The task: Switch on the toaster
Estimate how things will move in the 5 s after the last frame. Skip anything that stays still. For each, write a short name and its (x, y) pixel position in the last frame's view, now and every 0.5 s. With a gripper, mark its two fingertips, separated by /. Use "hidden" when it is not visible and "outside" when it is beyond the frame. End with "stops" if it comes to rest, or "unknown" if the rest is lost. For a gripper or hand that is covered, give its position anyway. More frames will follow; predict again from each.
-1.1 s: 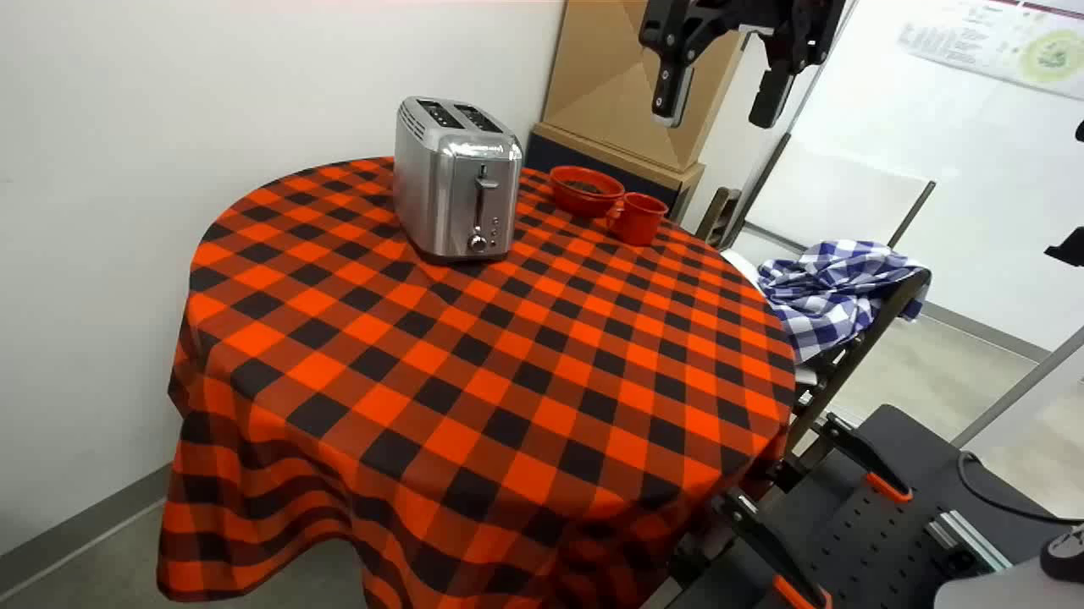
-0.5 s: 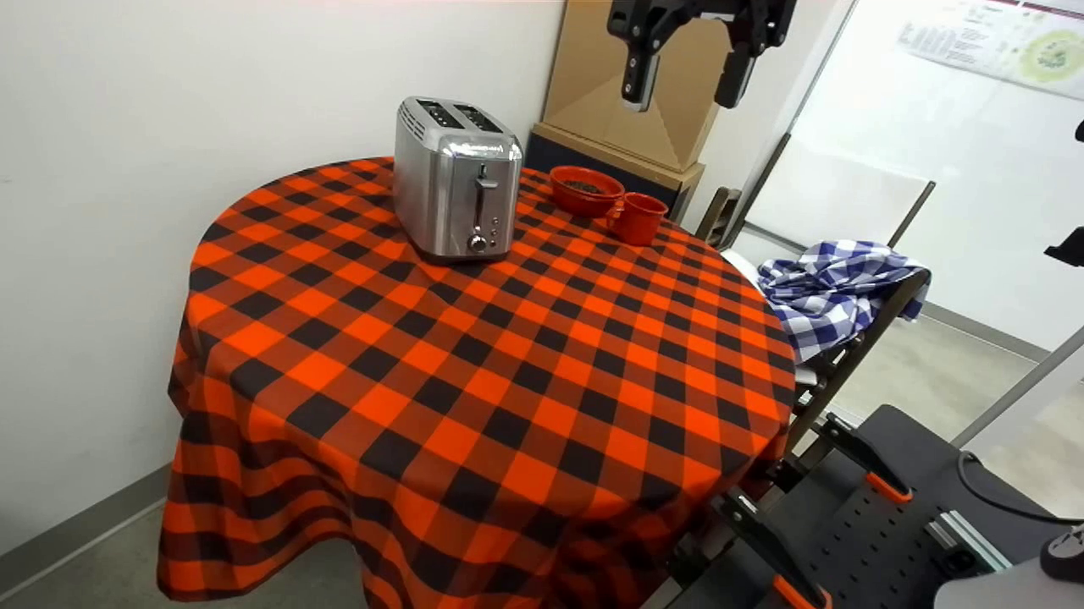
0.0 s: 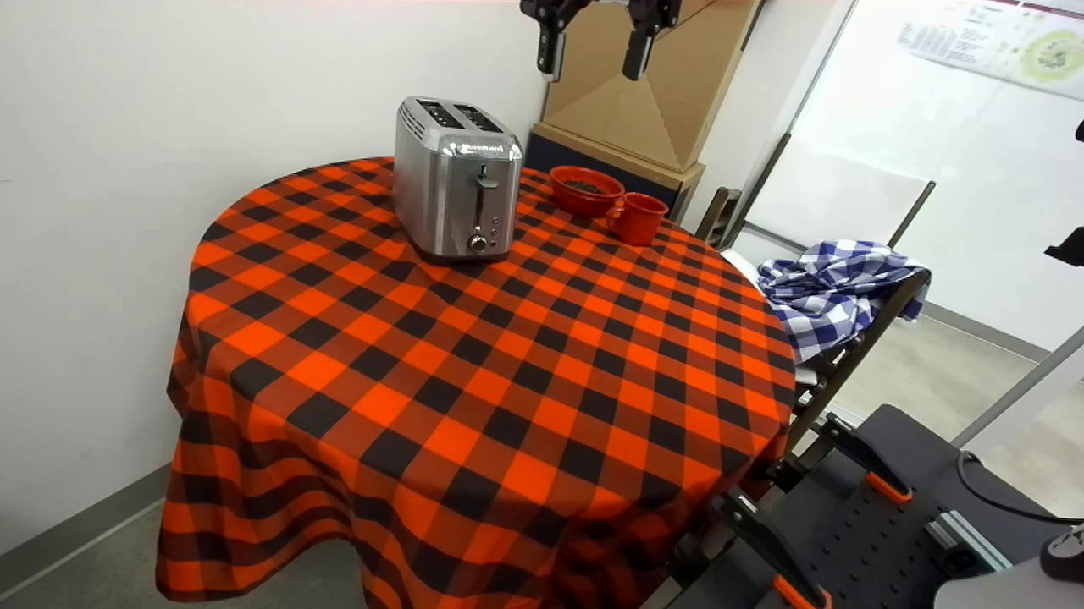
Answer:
silver toaster lever: (486, 183) (486, 183) (486, 183) (486, 183) (486, 189) (484, 207) (482, 223) stops
gripper: (627, 76)/(553, 79) (583, 103)/(523, 112) (512, 145)/(490, 149) (479, 160)/(478, 160) (487, 177)/(486, 177) (484, 196)/(483, 196) (484, 220)/(484, 220) (485, 220)/(482, 221) (513, 228)/(480, 239) (575, 205)/(514, 224) unknown

